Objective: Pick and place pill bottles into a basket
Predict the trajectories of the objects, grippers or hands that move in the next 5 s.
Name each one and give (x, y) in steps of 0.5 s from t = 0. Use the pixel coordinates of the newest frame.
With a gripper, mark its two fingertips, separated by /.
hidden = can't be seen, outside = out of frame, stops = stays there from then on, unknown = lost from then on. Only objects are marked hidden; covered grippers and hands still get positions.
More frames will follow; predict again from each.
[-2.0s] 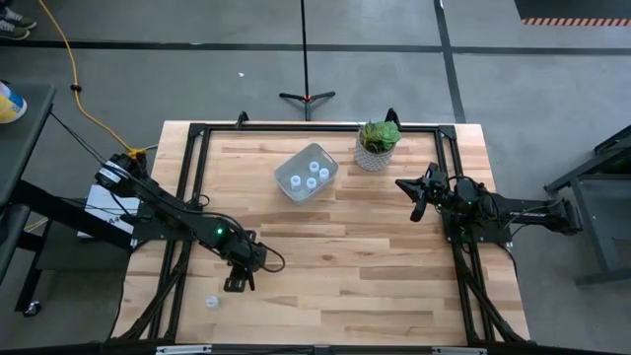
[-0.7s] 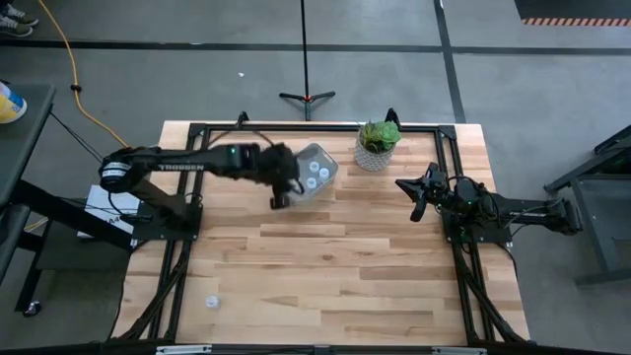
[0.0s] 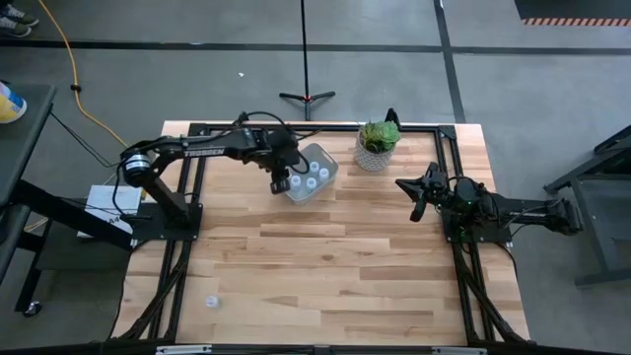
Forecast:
robot's left gripper: (287, 166)/(288, 174) (283, 174)/(284, 183) (285, 171)/(286, 183) (288, 155)/(290, 168) (257, 189)/(256, 204) (219, 228)/(218, 245) (219, 262)/(217, 278) (221, 284)/(219, 300) (222, 286)/(220, 311) (210, 295)/(208, 318) (213, 293)/(212, 314)

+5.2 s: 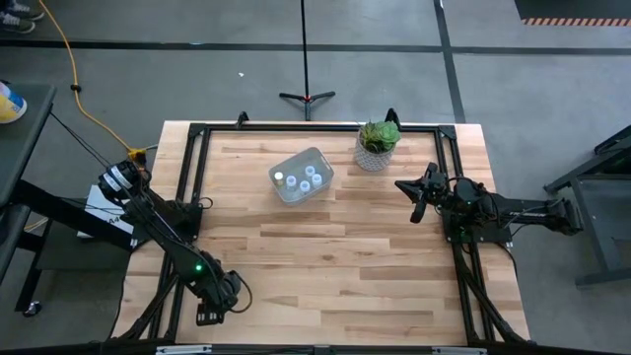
white pill bottle: hidden (217, 293) hidden hidden hidden hidden hidden (291, 191) stops
robot's left gripper: (213, 295)/(212, 311) (221, 273)/(220, 286) (276, 200)/(278, 211) (285, 178)/(287, 189) (285, 179)/(285, 190) (286, 184)/(286, 195) (289, 186)/(288, 197) (290, 180)/(288, 196) (324, 156)/(326, 164) (261, 175)/(261, 178) (251, 188)/(251, 190)

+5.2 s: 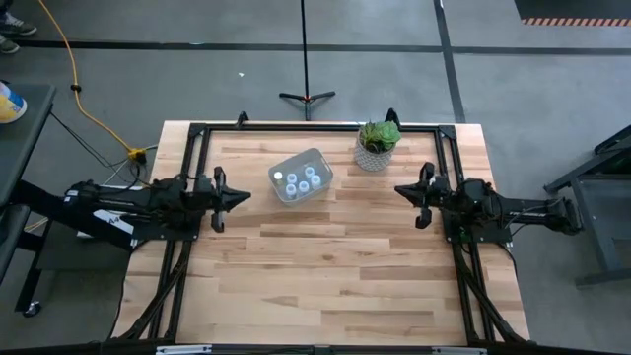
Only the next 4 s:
robot's left gripper: (250, 193)/(250, 195) (247, 196)/(247, 197) (248, 197)/(248, 200) (248, 193)/(249, 208) stops
robot's right gripper: (395, 187)/(395, 187) (394, 202)/(394, 202) stops

